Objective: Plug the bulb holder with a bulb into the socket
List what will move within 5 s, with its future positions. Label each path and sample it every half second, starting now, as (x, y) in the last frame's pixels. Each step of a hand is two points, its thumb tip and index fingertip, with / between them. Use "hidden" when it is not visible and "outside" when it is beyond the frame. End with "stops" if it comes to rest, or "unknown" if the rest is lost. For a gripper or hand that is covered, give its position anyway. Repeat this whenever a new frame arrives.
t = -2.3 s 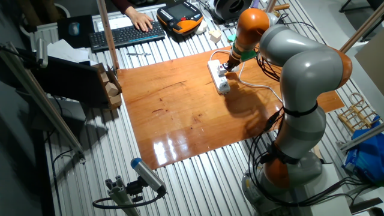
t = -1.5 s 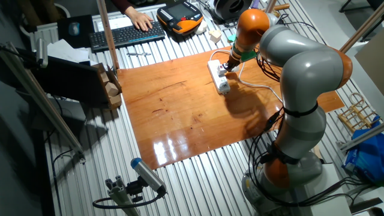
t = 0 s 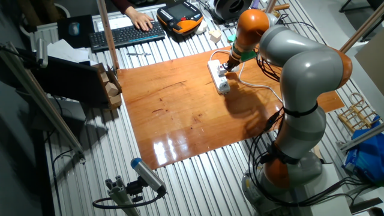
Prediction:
human hand: (153, 19)/(152, 28) (149, 20)/(149, 26) (151, 21)/(152, 28) (152, 20)/(152, 28) (152, 20)/(152, 28) (152, 20)/(152, 28) (151, 19)/(150, 26) (109, 26)/(105, 30) (81, 30)/(75, 32) stops

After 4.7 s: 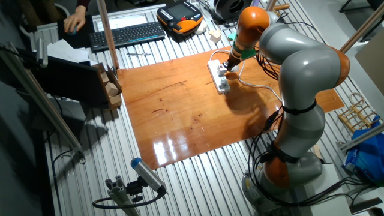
human hand: (77, 30)/(71, 32) (81, 31)/(76, 31) (81, 31)/(76, 32) (81, 31)/(76, 32) (81, 31)/(77, 33) (81, 31)/(77, 33) (81, 31)/(77, 33) (81, 31)/(77, 33) (81, 31)/(77, 33) (105, 21)/(101, 27) (141, 17)/(138, 26)

